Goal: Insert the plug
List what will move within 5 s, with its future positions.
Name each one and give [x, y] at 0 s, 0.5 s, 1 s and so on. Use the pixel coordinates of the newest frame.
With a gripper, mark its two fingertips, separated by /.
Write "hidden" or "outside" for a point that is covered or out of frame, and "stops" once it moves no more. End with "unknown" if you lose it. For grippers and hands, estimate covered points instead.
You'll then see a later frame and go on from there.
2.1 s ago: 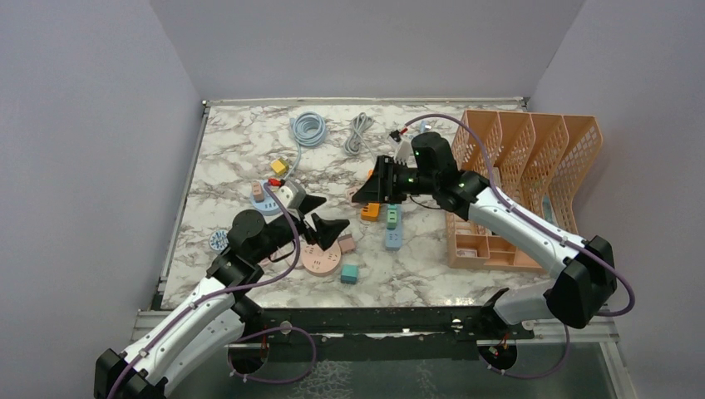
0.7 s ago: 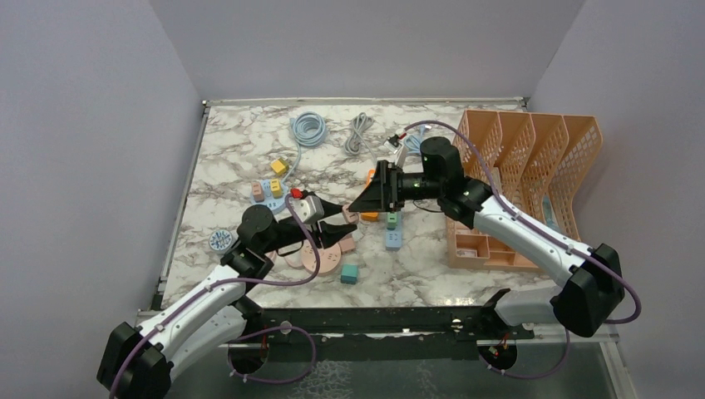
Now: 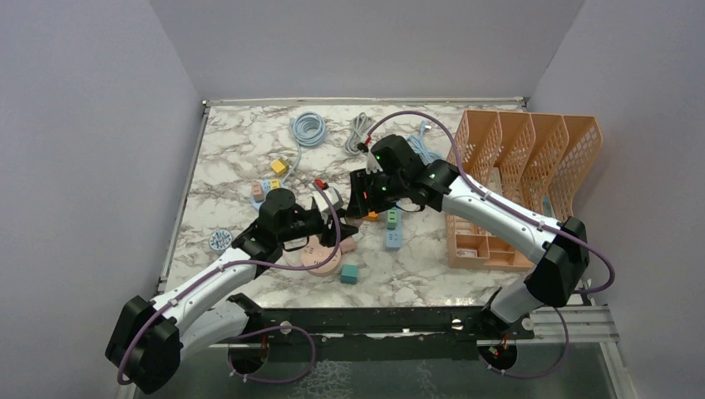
pink plug adapter: [355, 219] [354, 220] [359, 217] hidden hidden hidden [392, 236] [392, 236] [392, 236] [396, 236] [404, 229]
robot's left gripper: [352, 215]/[358, 227] [349, 215]/[356, 227] [333, 197]/[352, 217] [301, 195]/[328, 198] [297, 201]/[324, 202] stops
robot's right gripper: [348, 213]/[361, 209] [348, 221]/[354, 219] [367, 213]/[374, 212] [392, 229]/[399, 228] [390, 233]/[398, 232] [390, 233]/[397, 232] [388, 235]/[396, 235] [387, 238]/[396, 238] [390, 235]/[399, 235] [398, 229]/[406, 229] [399, 215]/[419, 215]

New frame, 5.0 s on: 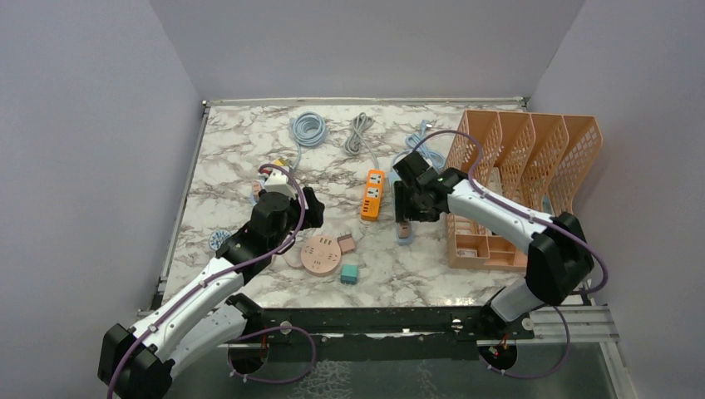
pink plug adapter: [346, 242] [346, 242] [346, 242] [346, 242] hidden [349, 239] [345, 211] [340, 211] [339, 209] [336, 213] [318, 232]
robot's left gripper: [295, 205]/[323, 204] [296, 205]/[323, 202] [283, 185]/[312, 177] [277, 182]/[305, 172] [269, 172]/[300, 164] [271, 186]/[300, 177] [293, 215]/[319, 208] [317, 220]/[336, 216] [327, 215]/[339, 209] [325, 214]/[331, 211] [299, 237]/[307, 233]
robot's right gripper: [400, 220]/[420, 219] [371, 202]/[390, 199] [354, 246]/[371, 236] [350, 258]/[363, 244] [339, 240]/[354, 231] [340, 234]/[357, 229] [338, 203]/[353, 207] [330, 205]/[343, 216] [325, 206]/[336, 218] [320, 204]/[339, 221] [333, 205]/[354, 220]

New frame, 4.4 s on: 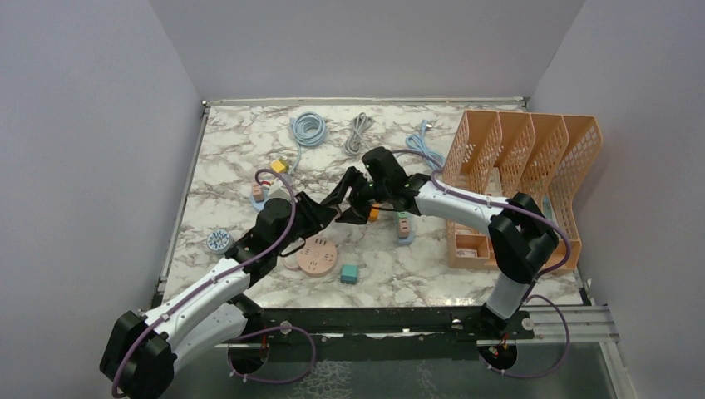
pink plug adapter: [339, 209] [322, 228] [304, 247] [304, 251] [305, 249] [305, 249] [305, 249] [305, 249] [306, 253] [315, 240] [322, 234]
round pink power socket: [317, 256] [317, 256] [317, 256] [317, 256] [317, 256] [317, 256] [317, 256] [317, 256] [318, 258] [328, 244] [334, 237]
robot's left gripper: [329, 212]/[335, 209] [304, 228]/[312, 225] [297, 243]/[305, 242] [300, 248]/[308, 248] [301, 245]/[310, 245] [302, 244]/[310, 245] [302, 245]/[310, 246] [303, 246]/[311, 247] [304, 250]/[312, 252] [311, 240]/[319, 240] [321, 230]/[329, 230]
robot's right gripper: [321, 206]/[335, 220] [331, 203]/[352, 218] [339, 213]/[359, 227] [341, 215]/[361, 229] [341, 216]/[361, 229] [341, 216]/[360, 229] [342, 216]/[361, 229] [347, 211]/[368, 223] [351, 208]/[372, 220] [360, 202]/[380, 214] [375, 203]/[397, 215]

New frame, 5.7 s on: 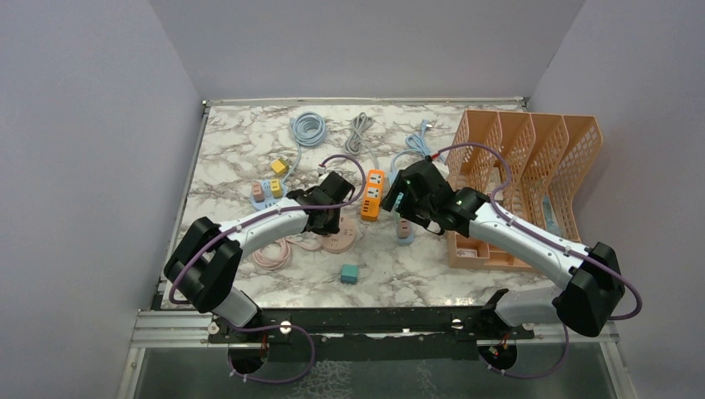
teal plug adapter: [349, 273] [349, 273] [349, 273] [351, 267] [353, 252] [356, 238] [358, 232] [360, 226] [354, 226] [335, 220] [343, 232]
robot's left gripper: [325, 231]/[333, 232] [319, 212]/[342, 213] [297, 193]/[322, 190] [286, 197]/[311, 192] [287, 200]/[312, 195] [304, 207]/[332, 204] [347, 217]/[364, 224] [353, 229]/[362, 231] [351, 228]/[354, 228] [331, 220]/[337, 220] [340, 230]/[346, 230]
robot's right gripper: [382, 204]/[405, 214] [383, 215]/[406, 220] [343, 254]/[367, 246] [345, 274]/[368, 265] [353, 275]/[366, 269] [355, 243]/[366, 235] [358, 235]/[367, 221] [352, 235]/[359, 220] [344, 246]/[358, 216] [360, 220]/[386, 209] [379, 210]/[403, 213]

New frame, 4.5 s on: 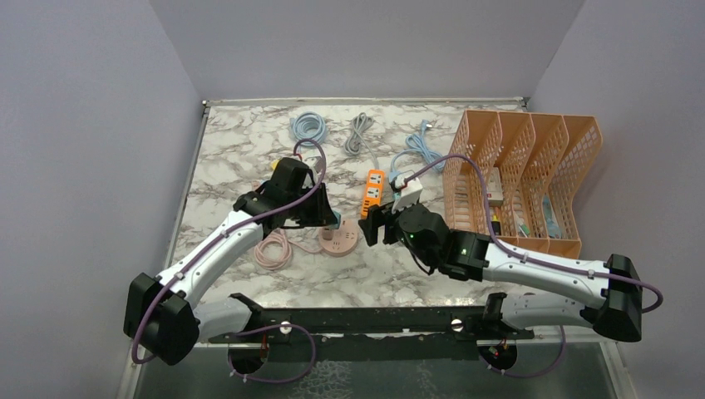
teal plug adapter: [334, 219] [343, 232] stops
robot's left gripper: [330, 221]/[336, 220] [341, 230]/[347, 230] [341, 231]/[347, 231] [343, 232]/[349, 233] [343, 235]/[350, 236] [343, 239]/[350, 240] [346, 236]/[352, 237] [349, 213]/[370, 217] [321, 173]/[342, 173] [283, 165]/[303, 160] [271, 163]/[290, 157]
robot's right gripper: [361, 218]/[387, 208] [380, 210]/[403, 213] [385, 210]/[407, 215] [388, 213]/[410, 218] [390, 214]/[412, 220] [394, 213]/[415, 219] [397, 212]/[418, 219] [402, 208]/[423, 215] [401, 210]/[421, 218] [381, 217]/[401, 223] [378, 199]/[401, 201]

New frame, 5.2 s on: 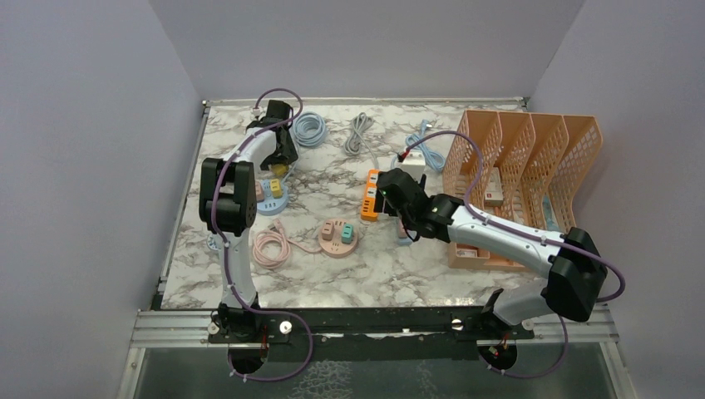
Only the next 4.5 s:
yellow plug adapter: [280, 169] [298, 168] [333, 170] [359, 174] [366, 174] [368, 162] [372, 167] [376, 187] [375, 183] [373, 181]
robot's left gripper: [269, 168]/[287, 163] [279, 167]/[290, 163] [330, 161]/[342, 161] [352, 178]/[361, 184] [362, 174]/[370, 182] [352, 155]/[372, 174] [357, 163]/[368, 181] [366, 181]/[369, 192] [370, 182]/[372, 187] [369, 181]/[371, 186]
robot's right gripper: [379, 196]/[401, 197] [381, 190]/[403, 191] [367, 170]/[385, 172] [368, 167]/[382, 171] [365, 176]/[370, 178] [369, 167]/[373, 166] [377, 177]/[377, 170] [381, 193]/[378, 186] [376, 188]/[374, 182] [374, 186]/[372, 180]

